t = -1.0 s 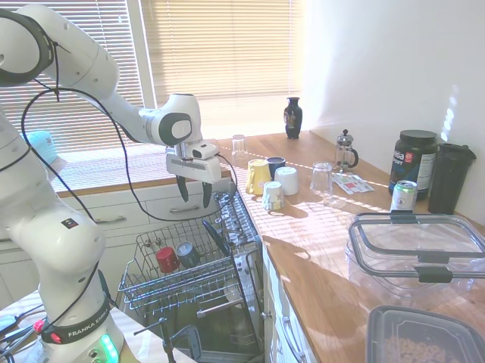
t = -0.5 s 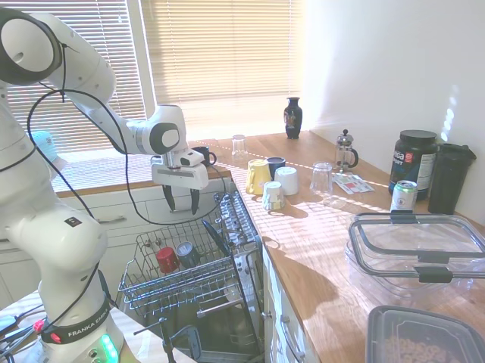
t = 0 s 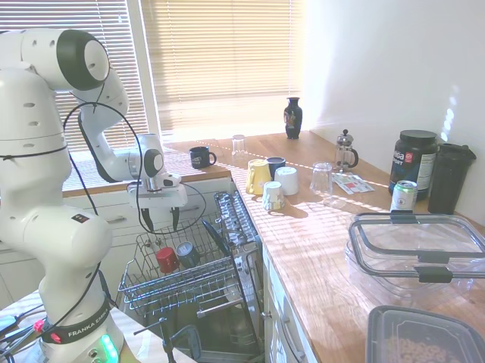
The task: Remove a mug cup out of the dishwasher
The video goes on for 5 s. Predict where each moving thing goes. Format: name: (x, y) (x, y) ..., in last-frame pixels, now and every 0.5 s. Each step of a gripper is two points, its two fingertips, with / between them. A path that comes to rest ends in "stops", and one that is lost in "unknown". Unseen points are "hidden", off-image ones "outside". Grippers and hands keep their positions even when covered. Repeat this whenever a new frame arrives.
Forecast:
gripper: (175, 230)/(153, 231) (158, 243)/(137, 245) (159, 255)/(138, 258) (162, 259)/(141, 263) (165, 262)/(144, 266) (171, 260)/(152, 266) (174, 261)/(155, 267) (174, 263)/(155, 270) (175, 265)/(158, 270) (172, 268)/(162, 271) (168, 269)/(167, 269)

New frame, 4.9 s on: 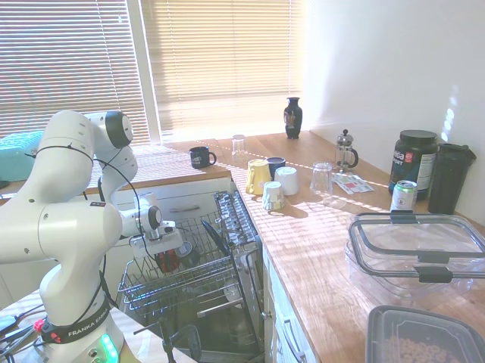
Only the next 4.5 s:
red mug: (167, 260) (159, 248) (160, 228) (180, 196) (198, 172) (214, 169) (231, 170) (240, 170) (243, 169) (245, 168)
gripper: (169, 269)/(165, 270) (161, 259)/(161, 259) (161, 239)/(160, 239) (181, 204)/(180, 204) (198, 181)/(198, 181) (221, 170)/(220, 170) (234, 173)/(233, 173) (241, 176)/(240, 176) (245, 179)/(244, 179) (246, 179)/(246, 179)

